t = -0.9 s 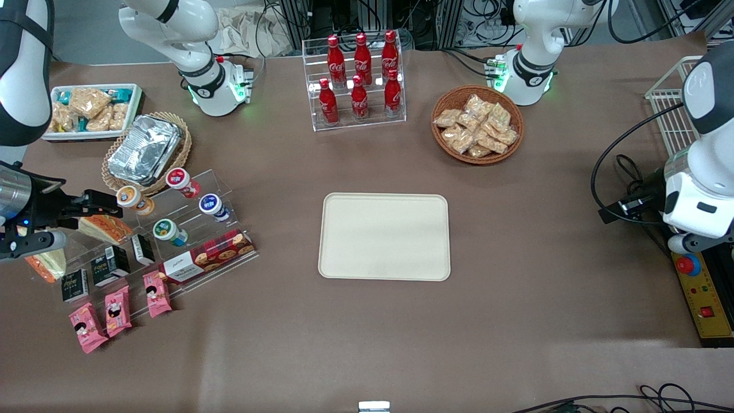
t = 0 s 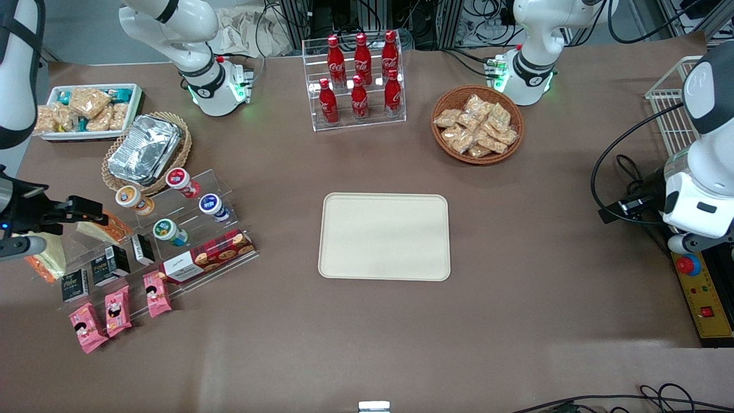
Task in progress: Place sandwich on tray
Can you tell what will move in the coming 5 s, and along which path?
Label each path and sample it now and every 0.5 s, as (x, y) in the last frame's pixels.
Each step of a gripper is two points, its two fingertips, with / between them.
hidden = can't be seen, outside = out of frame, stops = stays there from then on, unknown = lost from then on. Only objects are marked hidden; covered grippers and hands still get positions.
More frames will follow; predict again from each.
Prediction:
wrapped triangle sandwich: (40, 252) (40, 252) (40, 252) (40, 252) (40, 252) (40, 252) (40, 252) (40, 252) (40, 252) (26, 266) (93, 267)
gripper: (65, 230)/(107, 221) (25, 225)/(67, 220) outside/(30, 213) outside/(25, 225) outside/(33, 233) (5, 254)/(39, 234) (9, 257)/(41, 236) (22, 256)/(50, 236) (31, 250)/(44, 241) (14, 261)/(29, 250) (68, 264)/(82, 249)

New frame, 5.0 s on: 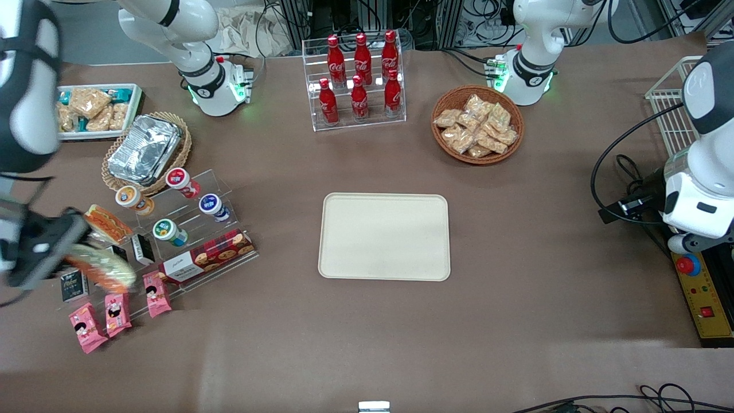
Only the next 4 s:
wrapped triangle sandwich: (99, 267) (227, 255) (285, 257) (343, 258) (369, 260) stops
gripper: (78, 264)/(91, 249) (206, 251)/(214, 236) (308, 251)/(314, 238) (347, 261)/(351, 248) (359, 261)/(362, 249) (358, 268)/(361, 256) (358, 275)/(364, 249) (329, 294)/(345, 264) (233, 294)/(263, 264)

